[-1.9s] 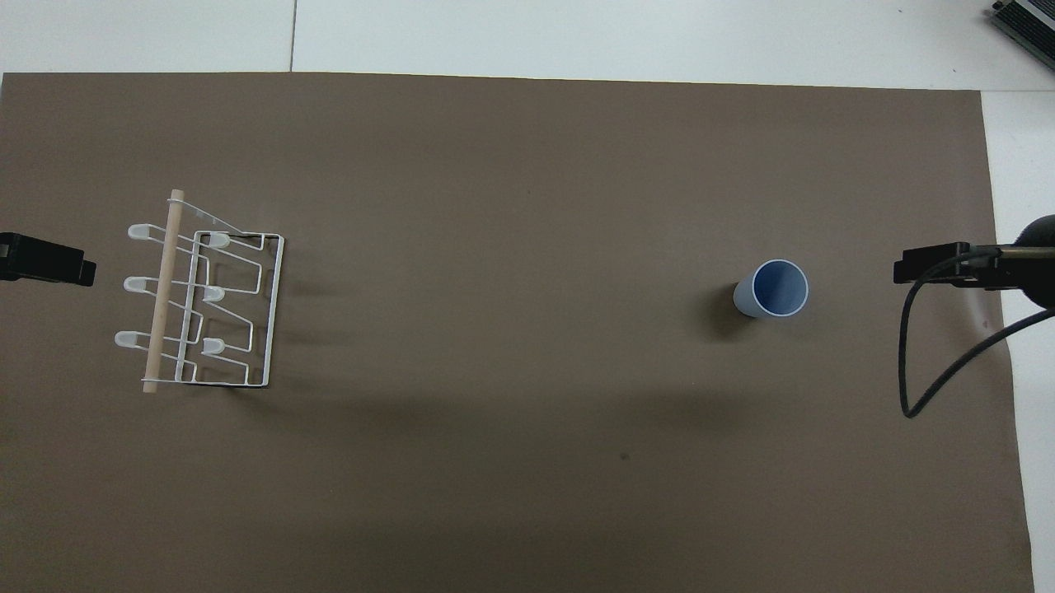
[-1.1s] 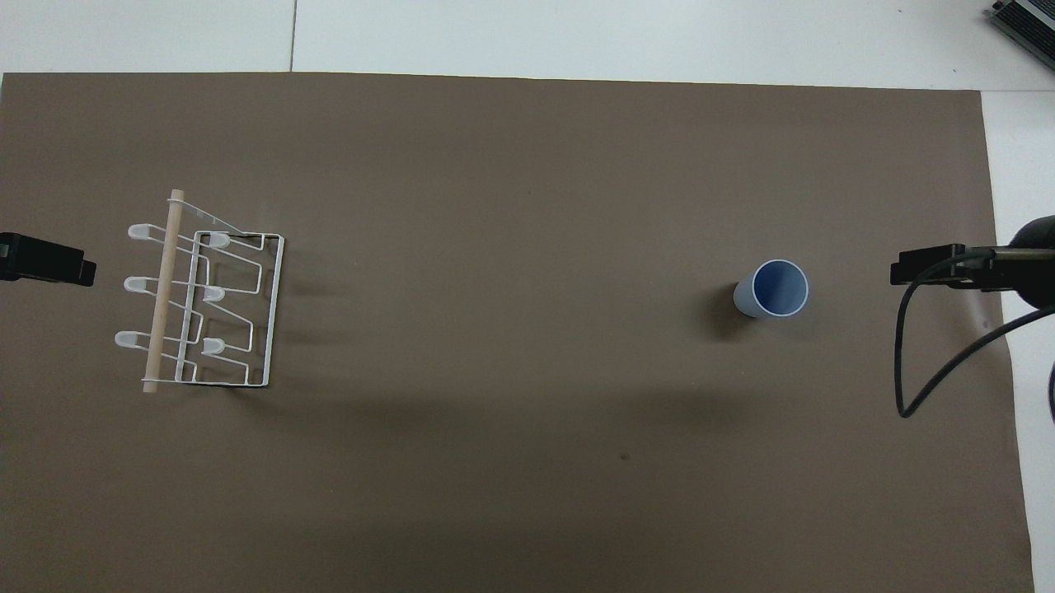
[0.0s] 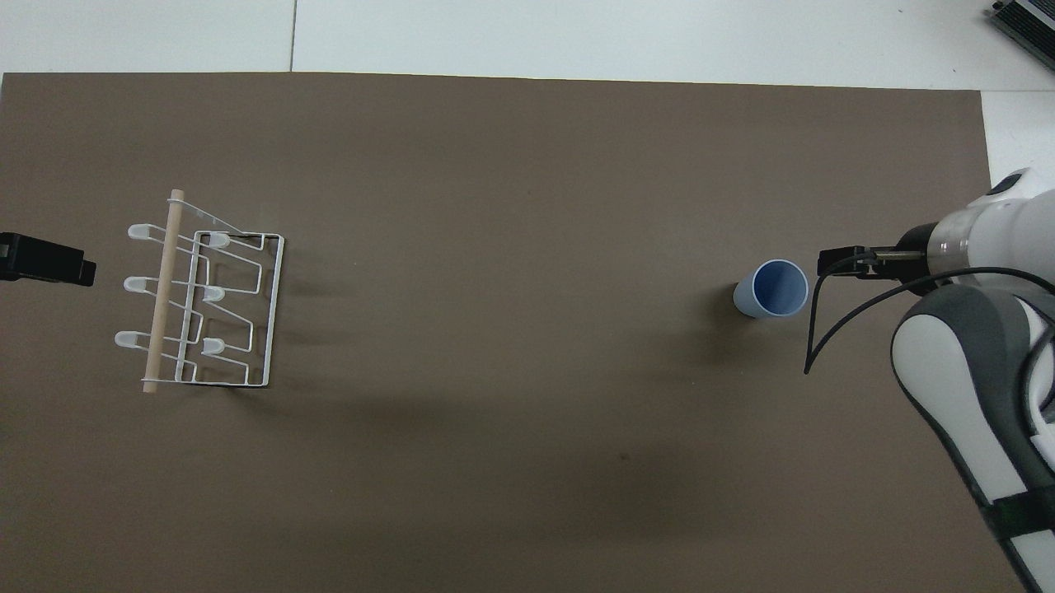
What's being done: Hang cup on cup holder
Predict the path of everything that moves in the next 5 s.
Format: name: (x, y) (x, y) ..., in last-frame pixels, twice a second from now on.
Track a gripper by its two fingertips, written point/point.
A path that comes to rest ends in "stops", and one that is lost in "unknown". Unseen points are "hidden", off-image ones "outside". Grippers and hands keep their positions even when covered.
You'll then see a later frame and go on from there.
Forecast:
blue plastic cup: (771, 290) (771, 290) (771, 290) (771, 290) (772, 290) (773, 291) (777, 295) (783, 300) (800, 298) (851, 302) (824, 305)
robot's left gripper: (82, 271)/outside (82, 271)/outside (82, 271)/outside (82, 271)/outside (82, 271)/outside (82, 271)/outside (82, 271)/outside (82, 271)/outside (59, 278)/outside (59, 279)/outside (74, 283)/outside
robot's right gripper: (891, 271)/(822, 268) (872, 269)/(807, 266) (859, 287)/(797, 286) (849, 298)/(788, 297) (846, 302)/(786, 300) (834, 303)/(790, 302) (810, 301)/(806, 301) (810, 301)/(807, 301) (839, 298)/(835, 298) (914, 309)/(909, 309) (886, 311)/(881, 311)

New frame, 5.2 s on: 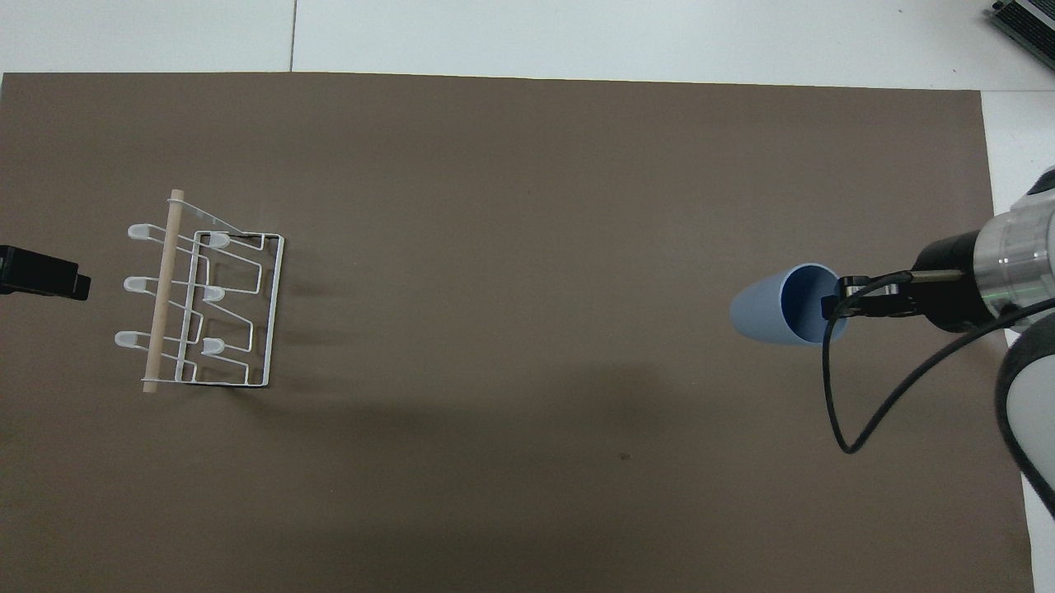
blue plastic cup: (790, 305) (719, 284) (543, 247) (482, 211) (426, 237) (339, 283) (318, 282) (326, 269) stops
robot's left gripper: (77, 286)/outside (83, 289)/outside (116, 292)/(23, 280) (137, 309)/(55, 270) (122, 301)/(76, 222) (158, 309)/(143, 217) (251, 345)/(249, 252) (282, 335)/(272, 243) (310, 321)/(294, 232) (335, 308)/(322, 233) (332, 308)/(318, 233)
robot's right gripper: (837, 309)/(833, 309) (715, 294)/(711, 292) (575, 276)/(572, 273) (502, 256)/(501, 251) (391, 302)/(390, 297) (357, 330)/(355, 324) (337, 320)/(335, 314) (348, 309)/(346, 304) stops

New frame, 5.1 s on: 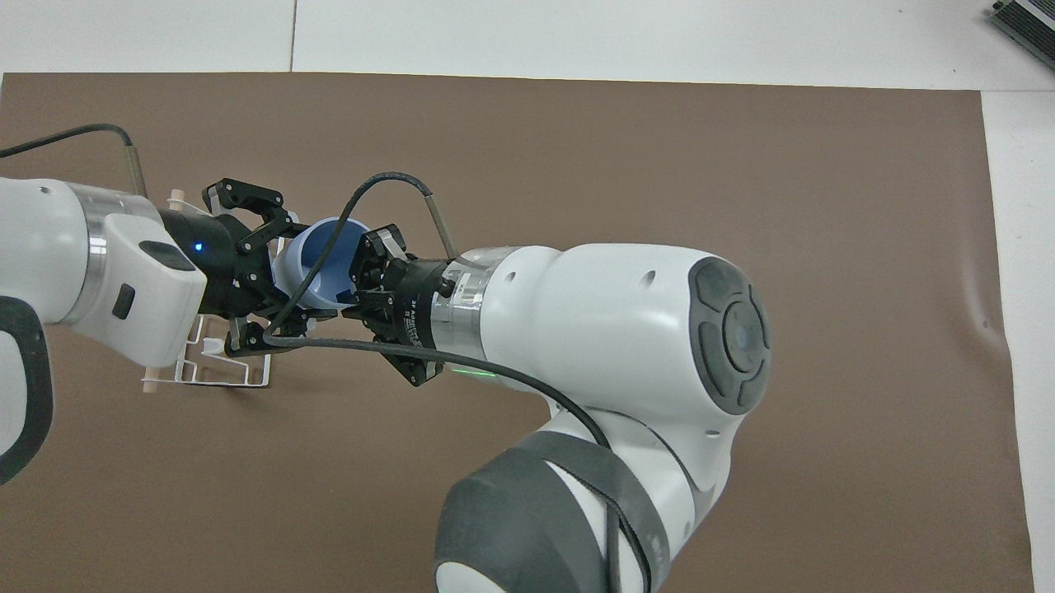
blue plastic cup: (323, 265) (291, 252) (220, 237) (125, 209) (75, 182) (112, 190) (136, 216) (135, 215) hidden hidden hidden
robot's left gripper: (326, 307)/(313, 235) (297, 302)/(283, 230) (188, 267)/(175, 193) (96, 258)/(86, 183) (99, 213)/(108, 143) (101, 225)/(118, 161) (134, 248)/(143, 186) (130, 246)/(138, 183) (130, 252)/(140, 179) (127, 251)/(135, 174) (125, 289)/(89, 208)
robot's right gripper: (350, 308)/(347, 298) (362, 316)/(347, 274) (402, 291)/(380, 256) (517, 284)/(483, 270) (661, 281)/(621, 284) (768, 271)/(727, 279) (849, 260)/(796, 267) (888, 261)/(812, 269) (884, 277)/(797, 282) (879, 288)/(793, 294) (880, 288)/(794, 294)

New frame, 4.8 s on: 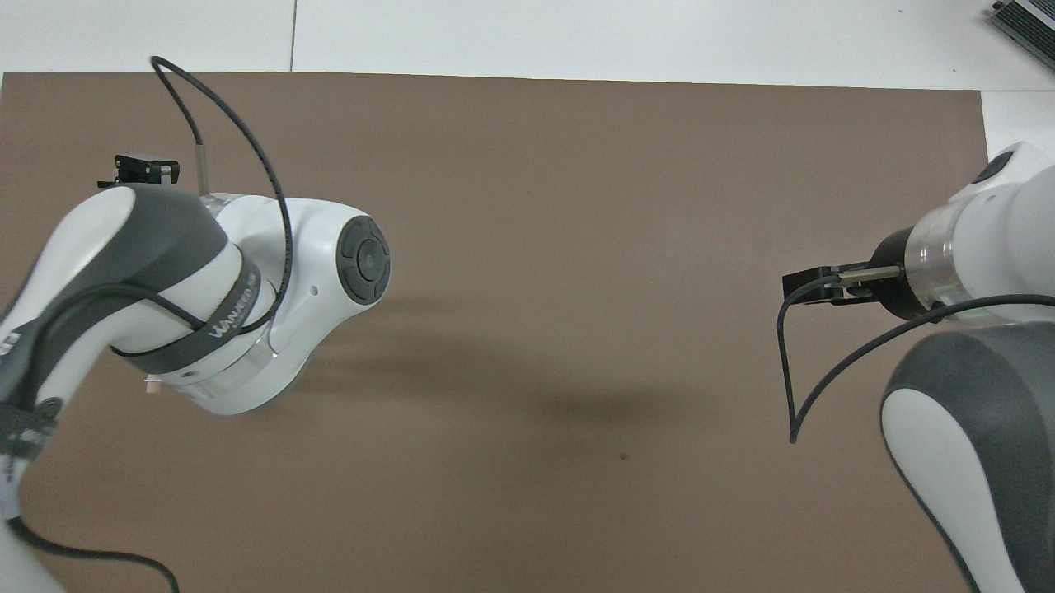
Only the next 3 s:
robot's left gripper: (121, 266)/(106, 184) (110, 309)/(51, 238) (80, 311)/outside (89, 296)/outside (83, 294)/outside (51, 289)/outside (55, 307)/outside
robot's right gripper: (879, 289)/(794, 294) (880, 288)/(794, 294) (880, 288)/(794, 294) (880, 288)/(794, 294) (880, 288)/(794, 294) (902, 278)/(813, 282) (922, 276)/(829, 280)

